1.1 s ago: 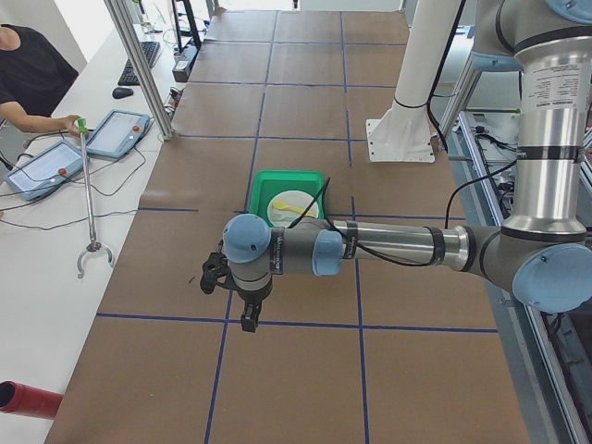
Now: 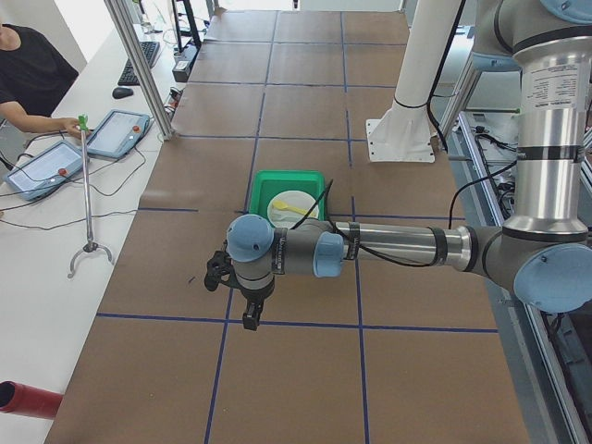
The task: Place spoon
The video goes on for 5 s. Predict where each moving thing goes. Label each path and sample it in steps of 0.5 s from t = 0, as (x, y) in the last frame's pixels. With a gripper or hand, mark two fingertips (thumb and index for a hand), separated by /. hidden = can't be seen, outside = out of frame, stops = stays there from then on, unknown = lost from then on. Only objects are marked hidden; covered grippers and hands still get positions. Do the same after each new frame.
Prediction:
yellow spoon: (292, 208) hidden hidden (292, 208) (292, 208) (292, 208) (293, 207) (294, 206) (293, 201) (289, 193) (285, 184)
metal reacher tool with green handle: (88, 199) (88, 193) (88, 188) stops
black robot gripper: (250, 330)/(252, 326) (251, 289)/(253, 285) (253, 249)/(254, 244) (265, 223)/(266, 218) (274, 212)/(275, 207) (282, 212)/(284, 205) (286, 213)/(287, 207) (288, 209)/(289, 204) (288, 203)/(289, 199) (286, 195)/(286, 191) (283, 187)/(283, 183)
human hand: (80, 120)/(80, 133) (81, 117)/(85, 127) (82, 115)/(90, 121) (83, 115)/(91, 120) stops

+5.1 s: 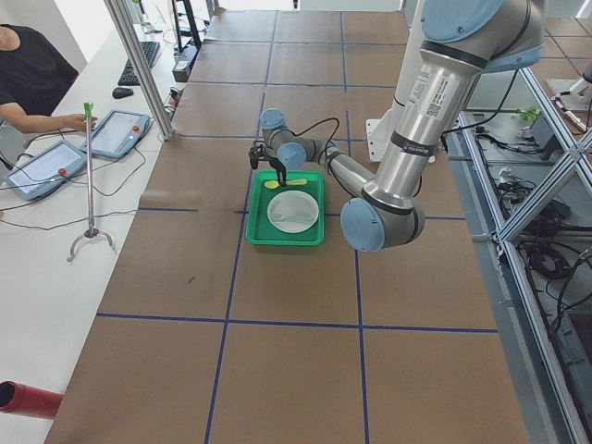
metal reacher tool with green handle: (91, 185) (91, 186) (90, 187) (88, 189) (87, 191) (87, 194) (87, 196) (86, 197) (86, 195) (85, 190) (85, 189)
black robot gripper: (282, 186)/(282, 182) (266, 181)/(266, 176) (248, 220)/(248, 214) (227, 290)/(229, 283) (225, 324)/(227, 318) (235, 338)/(237, 331) (241, 343)/(243, 336) stops
human hand: (85, 116)/(95, 119) (83, 112)/(95, 120) (80, 113)/(90, 124) (77, 118)/(82, 130) (76, 119)/(80, 133) (77, 118)/(80, 133) (77, 116)/(79, 133) (78, 113)/(79, 132) (77, 111)/(81, 129) (75, 110)/(85, 124) (74, 109)/(87, 122)

